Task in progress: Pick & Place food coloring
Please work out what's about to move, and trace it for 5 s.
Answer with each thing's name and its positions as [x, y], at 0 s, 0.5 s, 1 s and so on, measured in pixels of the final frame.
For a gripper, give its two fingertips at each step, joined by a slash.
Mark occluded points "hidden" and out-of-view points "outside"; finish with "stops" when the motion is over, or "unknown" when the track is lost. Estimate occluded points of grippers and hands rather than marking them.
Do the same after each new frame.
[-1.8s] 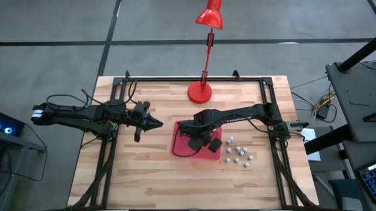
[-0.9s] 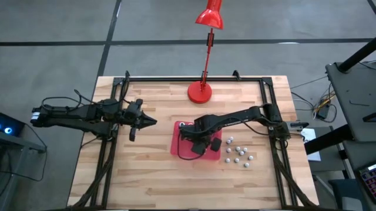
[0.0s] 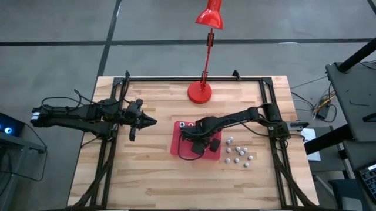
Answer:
robot's right gripper: [198, 145]/[196, 144] [196, 143]/[194, 142] [200, 144]/[198, 143] [198, 143]/[196, 142] [198, 150]/[196, 149] [200, 152]/[198, 151] [199, 152]/[197, 151] [196, 152]/[194, 151] [197, 148]/[195, 147] [198, 146]/[196, 145] [198, 144]/[196, 143]

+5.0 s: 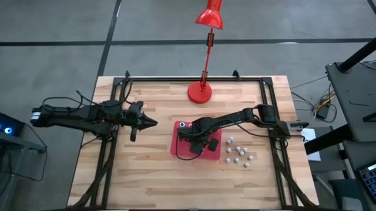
robot's right gripper: [198, 144]/[196, 143] [199, 145]/[195, 143] [197, 144]/[193, 141] [196, 146]/[193, 143] [207, 150]/[205, 147] [215, 147]/[214, 144] [228, 140]/[227, 137] [234, 142]/[233, 138] [234, 140]/[232, 134] [232, 141]/[231, 136] [231, 142]/[229, 137]

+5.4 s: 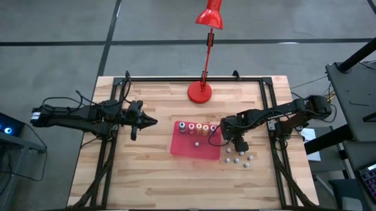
robot's right gripper: [231, 142]/[229, 137] [231, 141]/[230, 138] [231, 140]/[230, 139] [233, 139]/[233, 138] [229, 134]/[228, 132] [222, 142]/[220, 141] [206, 146]/[205, 145] [199, 148]/[197, 147] [195, 150]/[194, 149] [193, 148]/[191, 147] [191, 145]/[190, 144]

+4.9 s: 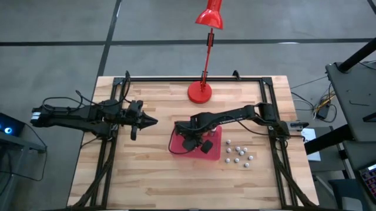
robot's right gripper: [191, 145]/[190, 144] [192, 147]/[190, 146] [192, 147]/[190, 146] [192, 148]/[190, 148] [192, 151]/[190, 150] [185, 147]/[183, 146] [183, 141]/[182, 140] [185, 143]/[184, 142] [189, 143]/[188, 143] stops

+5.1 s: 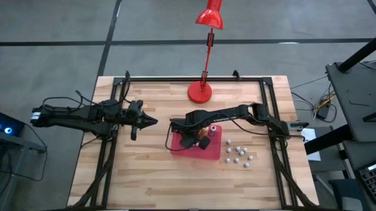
robot's right gripper: [189, 142]/[188, 141] [190, 143]/[187, 141] [188, 142]/[186, 140] [189, 143]/[186, 140] [199, 147]/[196, 144] [211, 144]/[209, 142] [226, 142]/[225, 139] [237, 139]/[236, 137] [234, 144]/[233, 140] [231, 145]/[229, 139] [229, 145]/[228, 139]

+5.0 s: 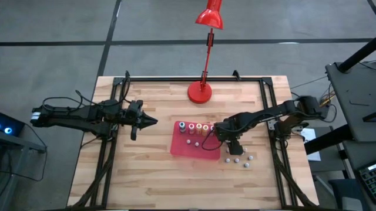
robot's right gripper: [229, 145]/[228, 139] [229, 144]/[228, 140] [228, 143]/[228, 141] [231, 141]/[231, 140] [224, 138]/[224, 136] [216, 139]/[215, 138] [212, 143]/[211, 142] [207, 144]/[206, 144] [203, 145]/[202, 144] [193, 145]/[192, 145] [187, 147]/[185, 146]

